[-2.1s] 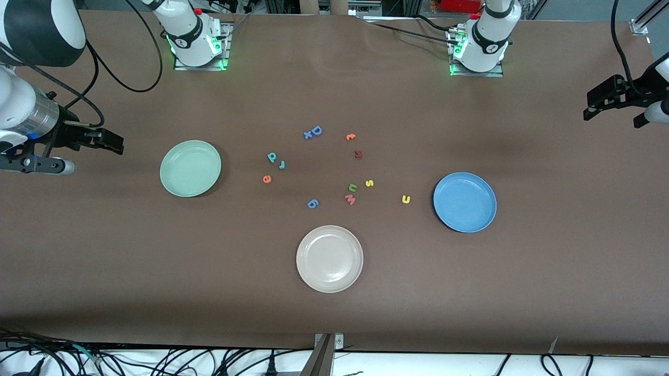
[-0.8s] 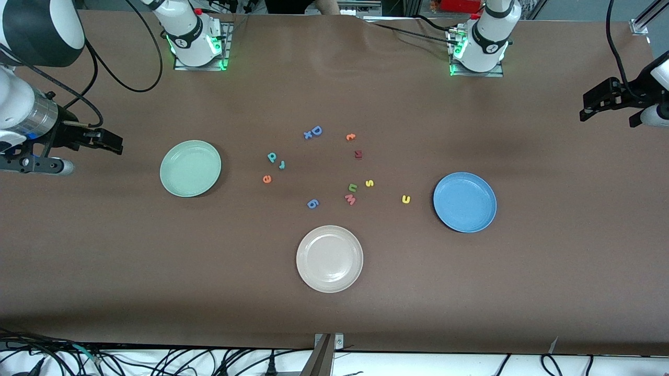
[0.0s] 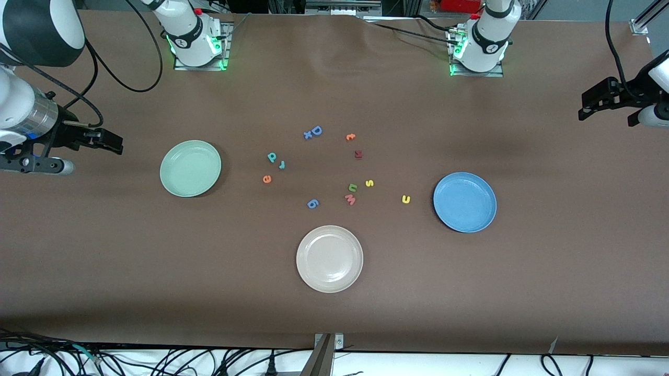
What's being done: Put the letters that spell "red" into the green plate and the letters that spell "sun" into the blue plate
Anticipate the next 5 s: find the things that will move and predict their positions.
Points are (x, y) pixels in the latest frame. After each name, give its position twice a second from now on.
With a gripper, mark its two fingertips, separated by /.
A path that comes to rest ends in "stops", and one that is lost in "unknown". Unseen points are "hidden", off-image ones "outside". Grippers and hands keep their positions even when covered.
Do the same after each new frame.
robot's left gripper: (580, 116)/(626, 122) (575, 116)/(620, 122) (554, 122)/(597, 130) (512, 142)/(551, 152) (464, 164)/(500, 171) (453, 173)/(488, 180) (440, 181)/(474, 189) (425, 192)/(457, 199) (408, 200)/(437, 207) (398, 195)/(426, 200) (396, 194)/(423, 199)

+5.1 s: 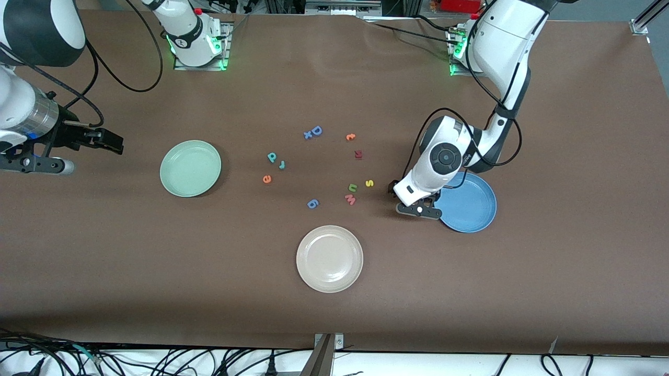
robot's left gripper: (395, 194)/(421, 199) (394, 196)/(416, 200) (400, 199)/(408, 200) (420, 194)/(428, 196) (455, 201)/(464, 204) (442, 197)/(470, 205) (403, 188)/(432, 192) (363, 182)/(391, 183) (356, 181)/(383, 182) (358, 181)/(381, 182) (365, 183)/(374, 183)
robot's right gripper: (82, 148)/(121, 151) (87, 148)/(126, 151) (150, 151)/(185, 157) (210, 158)/(240, 168) (244, 151)/(269, 164) (254, 150)/(276, 163) (259, 149)/(280, 161) (258, 147)/(278, 159) (264, 149)/(278, 157) stops

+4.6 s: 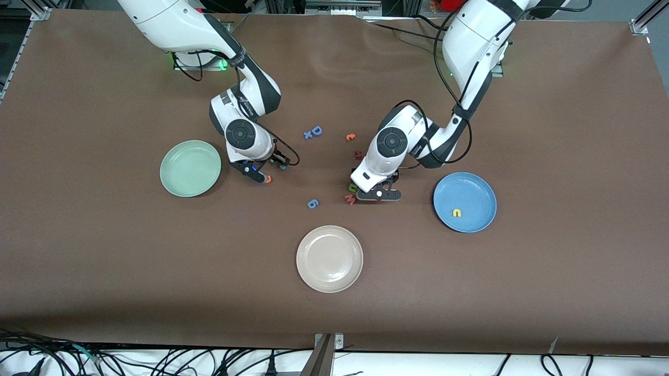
robot's left gripper: (359, 181)/(380, 182) (365, 183)/(373, 182) (380, 184)/(389, 183) (430, 194)/(438, 195) (441, 194)/(451, 195) (424, 189)/(452, 194) (376, 177)/(403, 186) (343, 180)/(369, 191) (343, 182)/(365, 191) (345, 181)/(360, 187) (346, 182)/(360, 187)
robot's right gripper: (267, 150)/(280, 158) (268, 150)/(278, 157) (268, 151)/(275, 155) (268, 150)/(274, 154) (252, 151)/(259, 155) (206, 159)/(214, 162) (193, 158)/(203, 161) (202, 160)/(220, 165) (234, 166)/(253, 173) (253, 170)/(271, 177) (258, 173)/(277, 178)

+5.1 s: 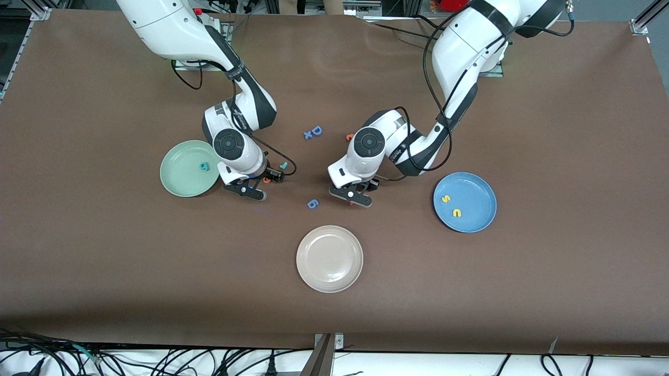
orange letter e: (267, 179) (267, 179) (267, 179) hidden hidden hidden hidden hidden (191, 168) hidden hidden
robot's left gripper: (347, 183)/(359, 187) (351, 187)/(358, 190) (379, 188)/(387, 190) (446, 195)/(454, 199) (460, 195)/(467, 199) (458, 191)/(478, 201) (468, 181)/(498, 196) (492, 165)/(529, 180) (532, 155)/(576, 168) (556, 135)/(602, 144) (552, 134)/(597, 138)
robot's right gripper: (259, 173)/(277, 179) (264, 175)/(274, 179) (263, 176)/(273, 179) (261, 178)/(271, 181) (262, 179)/(269, 181) (248, 181)/(255, 183) (200, 171)/(209, 173) (180, 167)/(188, 168) (181, 166)/(193, 167) (179, 167)/(200, 170) (226, 158)/(248, 164)

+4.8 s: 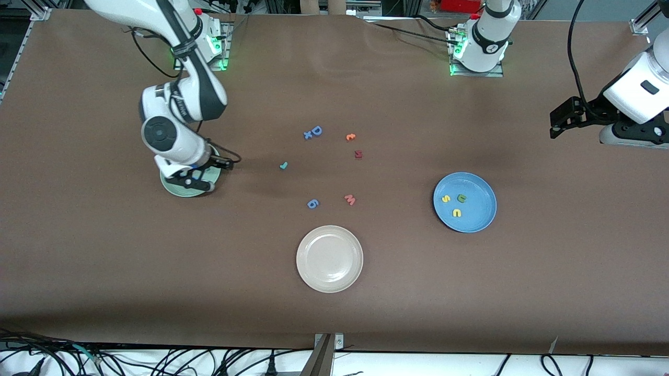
teal letter r: (283, 165) (283, 165) (283, 165) (283, 165) (283, 165) (283, 165) (281, 166) (263, 169) hidden hidden hidden
robot's left gripper: (552, 134)/(598, 139) (551, 132)/(596, 136) (551, 130)/(595, 133) (550, 128)/(594, 131) (549, 124)/(591, 129) stops
robot's right gripper: (207, 162)/(228, 167) (242, 155)/(263, 163) (268, 155)/(288, 164) (273, 157)/(290, 164) (278, 160)/(289, 165) (281, 162)/(286, 164) (282, 162)/(285, 163) (268, 166)/(270, 168) (214, 165)/(217, 166) (167, 162)/(170, 163) (172, 163)/(175, 163)

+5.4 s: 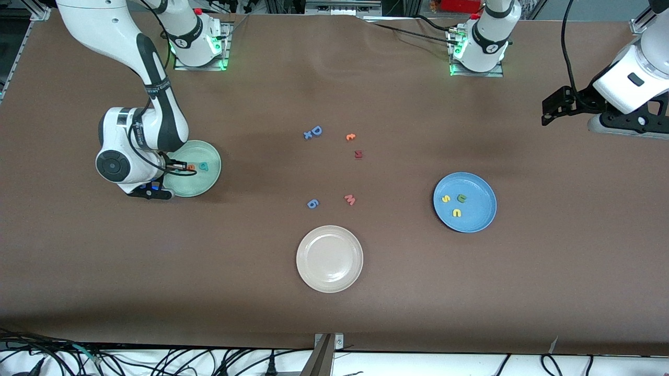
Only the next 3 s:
robot's right gripper: (168, 164)/(181, 165) (159, 167)/(178, 169) (116, 153)/(150, 156) (86, 151)/(122, 155) (83, 153)/(119, 156) (75, 151)/(115, 153) (82, 151)/(121, 153)

